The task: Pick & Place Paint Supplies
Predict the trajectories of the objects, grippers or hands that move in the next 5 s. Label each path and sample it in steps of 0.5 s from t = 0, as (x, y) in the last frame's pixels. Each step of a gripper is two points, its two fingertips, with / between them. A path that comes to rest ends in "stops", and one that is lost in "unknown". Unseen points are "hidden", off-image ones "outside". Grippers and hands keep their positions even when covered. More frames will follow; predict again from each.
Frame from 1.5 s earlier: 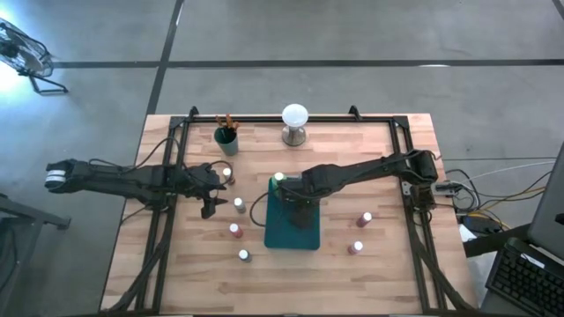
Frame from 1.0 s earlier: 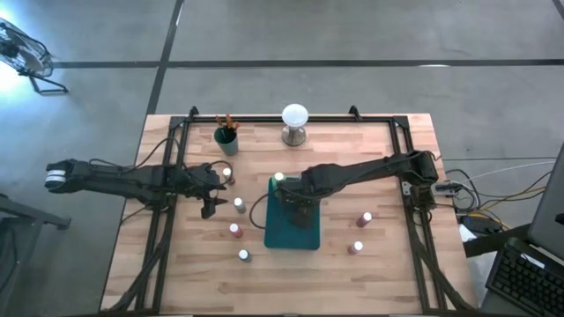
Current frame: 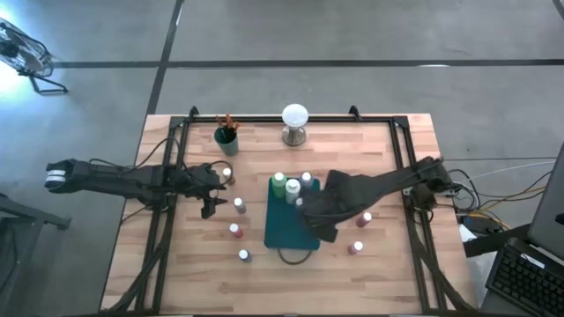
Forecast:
robot's right gripper: (321, 212)/(326, 197) (348, 219)/(355, 208) (354, 221)/(362, 208) (344, 219)/(351, 204) (352, 221)/(360, 209) (361, 230)/(374, 217) (363, 228)/(375, 218) (361, 220)/(374, 212) stops

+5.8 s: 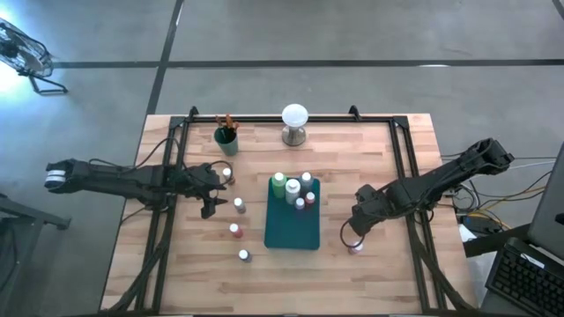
maroon paint bottle with white cap: hidden hidden (347, 210) hidden hidden hidden hidden hidden hidden hidden (309, 213)
robot's right gripper: (364, 220)/(369, 216) (364, 220)/(368, 217) (352, 209)/(357, 205) (328, 209)/(331, 203) (309, 214)/(312, 208) (307, 216)/(310, 211) (307, 216)/(310, 210) (306, 217)/(311, 208) (303, 217)/(310, 203) (315, 229)/(321, 212) (341, 260)/(353, 245)

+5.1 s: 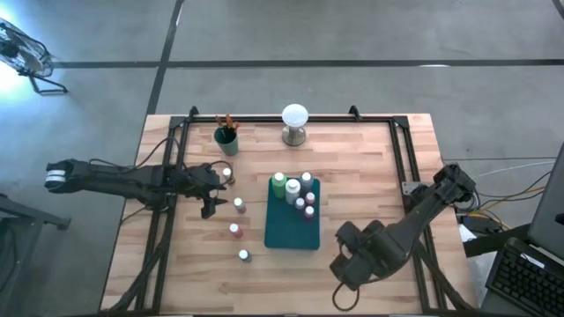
robot's right gripper: (343, 258)/(357, 244) (351, 258)/(367, 246) (352, 251)/(368, 240) (351, 253)/(365, 243) (352, 250)/(363, 243) (355, 248)/(360, 245) (356, 244)/(360, 240) (327, 223)/(331, 218) (309, 225)/(311, 218) (302, 226)/(304, 220) (298, 221)/(300, 215)

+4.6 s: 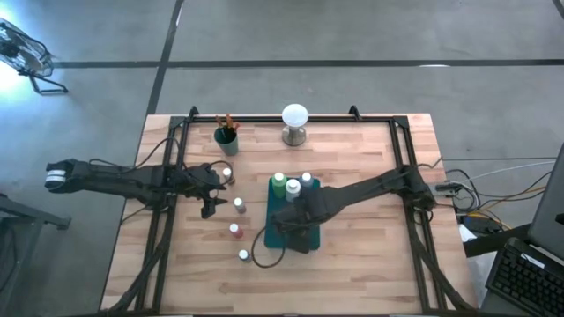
robot's right gripper: (301, 226)/(303, 220) (298, 222)/(300, 216) (297, 222)/(299, 216) (294, 224)/(297, 212) (298, 222)/(302, 210) (316, 216)/(317, 208) (337, 194)/(337, 194) (350, 188)/(350, 188) (352, 184)/(352, 184) (355, 182)/(355, 182) (355, 176)/(355, 176)

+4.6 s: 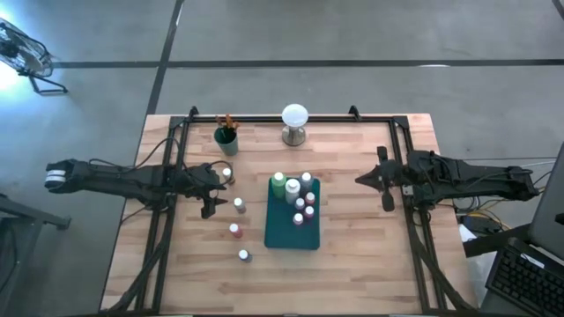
robot's left gripper: (226, 189)/(227, 201) (226, 189)/(227, 201) (226, 189)/(227, 201) (225, 189)/(227, 201) (224, 180)/(229, 191) (220, 185)/(224, 196) (213, 176)/(218, 187) (204, 176)/(209, 186) (202, 177)/(208, 187) (209, 171)/(215, 182) (207, 175)/(213, 185)
robot's right gripper: (355, 181)/(355, 181) (357, 172)/(357, 172) (361, 171)/(361, 171) (352, 180)/(352, 180) stops

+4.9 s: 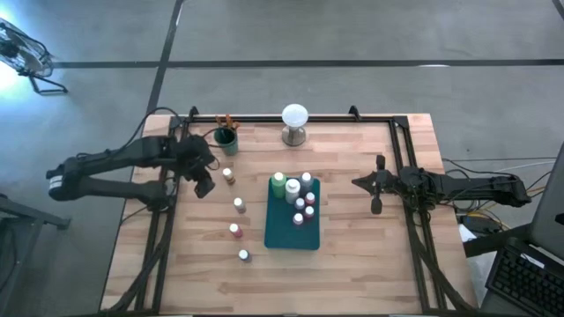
robot's left gripper: (209, 174)/(215, 184) (215, 169)/(224, 176) (220, 165)/(230, 171) (220, 165)/(231, 171) (220, 164)/(230, 170) (221, 168)/(231, 174) stops

